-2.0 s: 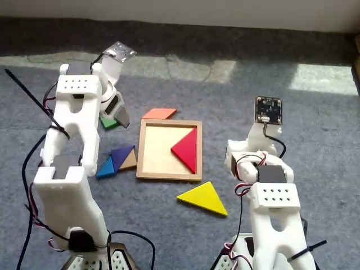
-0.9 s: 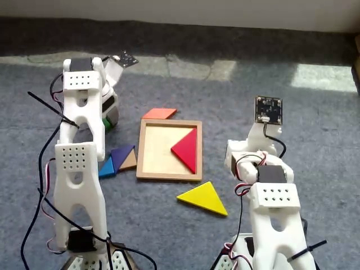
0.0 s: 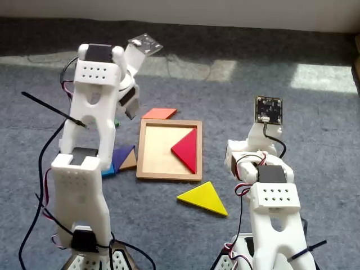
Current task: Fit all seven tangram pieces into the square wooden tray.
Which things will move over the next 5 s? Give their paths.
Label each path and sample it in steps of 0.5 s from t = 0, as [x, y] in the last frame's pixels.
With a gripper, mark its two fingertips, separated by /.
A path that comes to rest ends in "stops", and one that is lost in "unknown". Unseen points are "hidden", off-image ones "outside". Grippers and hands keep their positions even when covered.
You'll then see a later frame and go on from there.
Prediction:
green square piece: [108, 122] [107, 123] [105, 125] [119, 120] [146, 133] [160, 148] [160, 151] [160, 151] [161, 148] [162, 143] [164, 139]
left gripper: [106, 109]/[132, 119] [92, 120]/[114, 133] [95, 121]/[114, 133] [112, 116]/[129, 128] [139, 128]/[156, 140] [153, 141]/[171, 152] [151, 137]/[167, 147] [153, 145]/[161, 151] [155, 150]/[159, 153] [154, 144]/[159, 147] [155, 140]/[160, 143]
right gripper: [238, 174]/[245, 174] [238, 174]/[245, 174] [238, 174]/[245, 174] [238, 174]/[245, 174] [243, 173]/[249, 174] [249, 172]/[256, 173] stops

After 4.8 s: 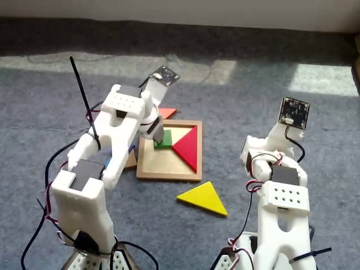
left gripper: [154, 141]/[159, 143] [156, 139]/[161, 142] [158, 144]/[163, 147] [160, 146]/[166, 149] [160, 142]/[166, 144] [152, 142]/[159, 144] [118, 156]/[125, 158] [113, 165]/[121, 166] stops
right gripper: [250, 172]/[257, 173] [250, 172]/[257, 173] [250, 172]/[257, 173] [250, 172]/[257, 173] [250, 172]/[257, 173] [249, 172]/[256, 173] [235, 180]/[245, 178] [198, 211]/[215, 195] [194, 218]/[213, 194] [194, 221]/[211, 193] [195, 221]/[209, 192]

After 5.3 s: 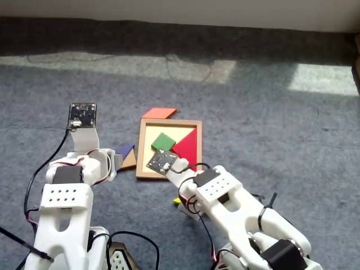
green square piece: [164, 145] [164, 145] [164, 145] hidden hidden hidden hidden hidden hidden hidden [158, 136]
large yellow triangle: [201, 201] [199, 196] hidden [150, 151] [150, 152] [145, 151] [141, 151] [136, 152] [133, 154] [129, 154] [128, 152]
left gripper: [113, 165]/[121, 166] [113, 165]/[121, 166] [109, 165]/[116, 165] [101, 165]/[109, 164] [93, 164]/[100, 162] stops
right gripper: [196, 219]/[208, 192] [197, 215]/[208, 187] [181, 192]/[193, 169] [161, 178]/[175, 156] [151, 174]/[168, 153] [152, 173]/[166, 152] [153, 172]/[164, 151] [155, 172]/[164, 150] [157, 172]/[165, 150] [157, 167]/[167, 147] [161, 155]/[174, 142]

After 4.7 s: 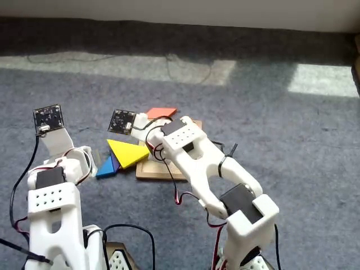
large yellow triangle: [127, 153] [128, 152] [128, 151] [128, 151] [143, 152] [148, 154] [148, 155] hidden hidden [159, 159] [160, 160]
left gripper: [92, 163]/[100, 161] [92, 163]/[100, 161] [79, 164]/[86, 160] [73, 163]/[79, 159] stops
right gripper: [155, 162]/[168, 145] [164, 151]/[179, 141] [154, 147]/[170, 136] [129, 165]/[152, 149] [144, 165]/[162, 150] [166, 166]/[179, 152] [158, 173]/[171, 157] [148, 178]/[162, 161] [141, 181]/[154, 165] [146, 182]/[157, 165] [155, 172]/[167, 157]

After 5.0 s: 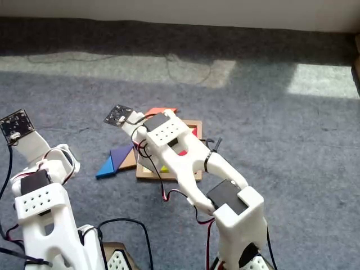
right gripper: [155, 172]/[167, 157] [155, 171]/[166, 157] [151, 174]/[163, 160] [144, 175]/[157, 162] [140, 174]/[155, 161] [142, 174]/[156, 161] [147, 173]/[160, 160] [139, 177]/[153, 163] [138, 178]/[151, 164] [138, 177]/[152, 164] [142, 169]/[152, 163]

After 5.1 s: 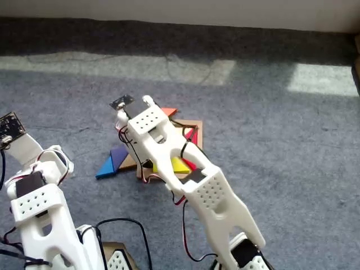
green square piece: hidden hidden [159, 133] [159, 133] [159, 133] [159, 133] [159, 133] [159, 133] [159, 133] [169, 134] [178, 136]
large yellow triangle: [165, 160] [169, 159] [172, 157] [172, 157] [172, 158] [173, 158] [173, 158] [173, 158] [173, 158] [192, 155] [210, 151]
square wooden tray: [170, 150] [170, 148] [170, 148] [170, 148] [170, 148] [170, 148] [170, 148] [170, 148] [170, 148] [179, 150] [189, 151]
large red triangle: [188, 149] [187, 146] [187, 145] [187, 145] [187, 145] [187, 145] [187, 145] [187, 145] [187, 145] [196, 147] [206, 149]
left gripper: [66, 163]/[73, 159] [66, 163]/[73, 159] [69, 161]/[76, 157] [90, 154]/[97, 152] [131, 153]/[139, 154] [148, 148]/[155, 151] [165, 144]/[170, 147] [155, 134]/[160, 137] [153, 148]/[158, 152] [175, 146]/[180, 150] [197, 144]/[203, 147]
right gripper: [143, 167]/[152, 163] [148, 155]/[157, 151] [163, 138]/[170, 134] [192, 151]/[200, 148] [239, 167]/[246, 167] [249, 172]/[256, 172] [259, 177]/[266, 178] [259, 177]/[266, 178] [259, 178]/[265, 180] [260, 179]/[267, 180] [262, 179]/[269, 180]

